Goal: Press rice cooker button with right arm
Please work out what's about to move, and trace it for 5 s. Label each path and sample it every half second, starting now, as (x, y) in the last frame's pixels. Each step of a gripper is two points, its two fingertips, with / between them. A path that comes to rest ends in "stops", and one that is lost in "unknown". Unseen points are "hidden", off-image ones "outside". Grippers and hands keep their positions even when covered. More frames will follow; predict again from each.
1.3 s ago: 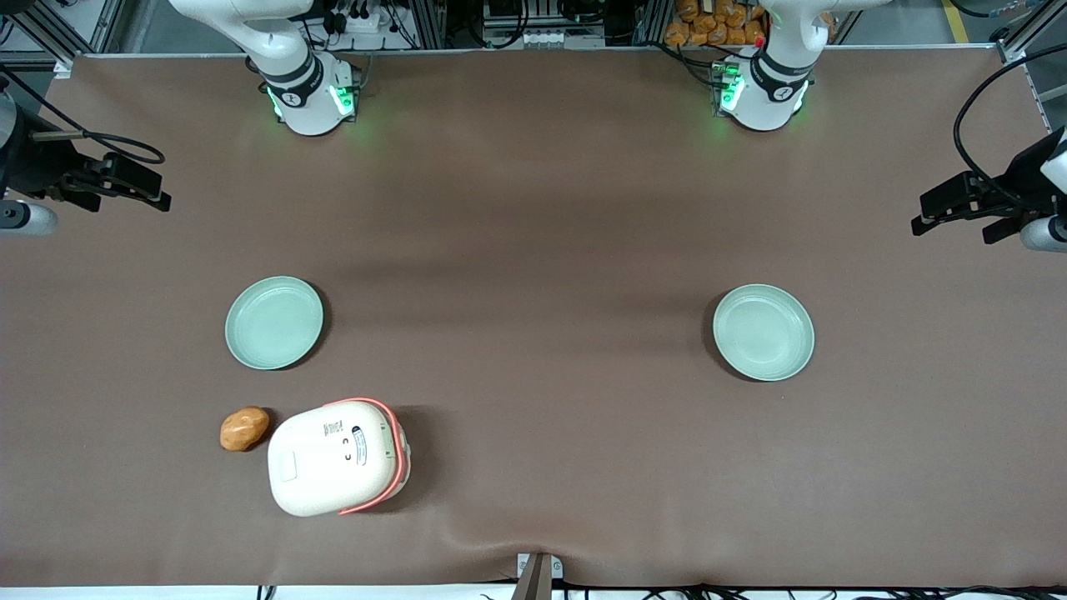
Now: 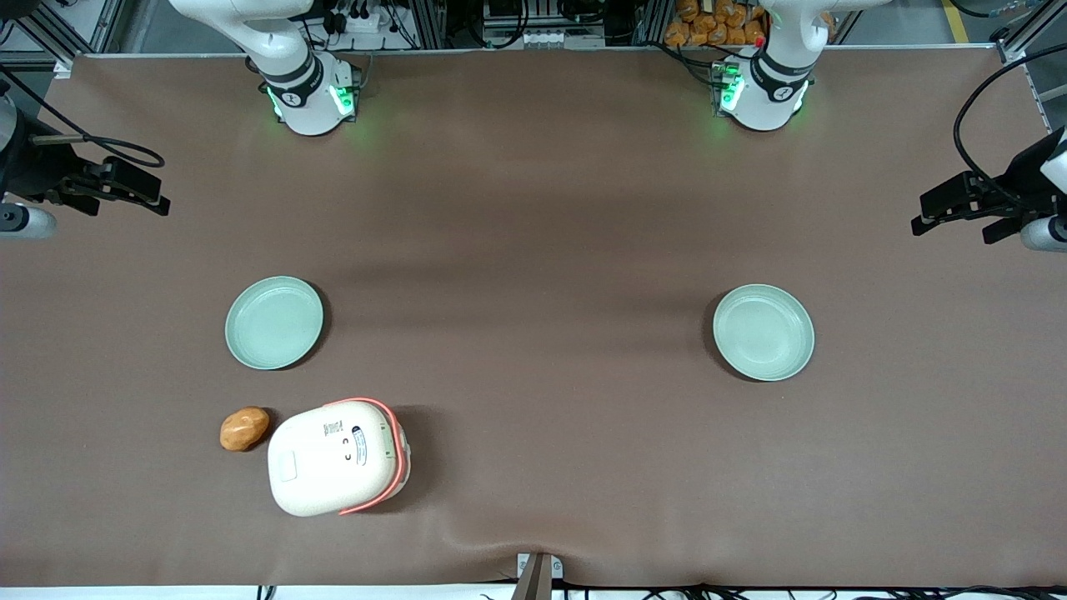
gripper: (103, 211)/(167, 210) (117, 271)/(181, 266) (192, 374)/(213, 371) (238, 442)/(239, 442) (269, 467)/(270, 467) (283, 469)/(283, 468) (288, 472)/(288, 472) (290, 472)/(290, 472) (292, 472)/(293, 472) (281, 477)/(291, 474) (228, 438)/(277, 426)

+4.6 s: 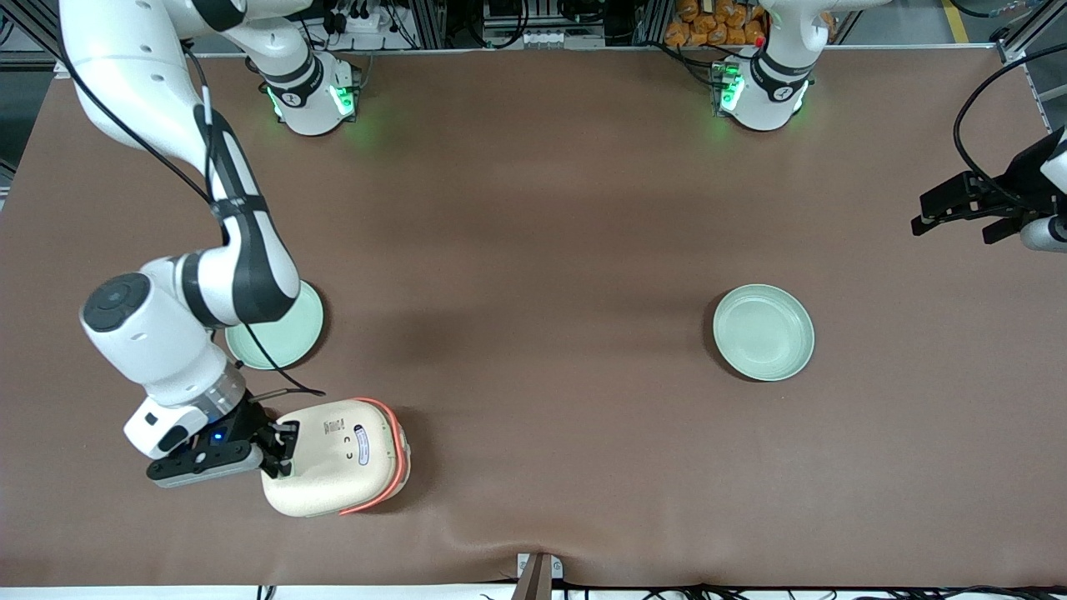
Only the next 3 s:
gripper: (278, 474)/(289, 471) (219, 430)/(274, 417) (173, 348)/(237, 333) (107, 209)/(175, 196) (64, 197)/(129, 191) (70, 197)/(136, 190) (84, 196)/(151, 191)

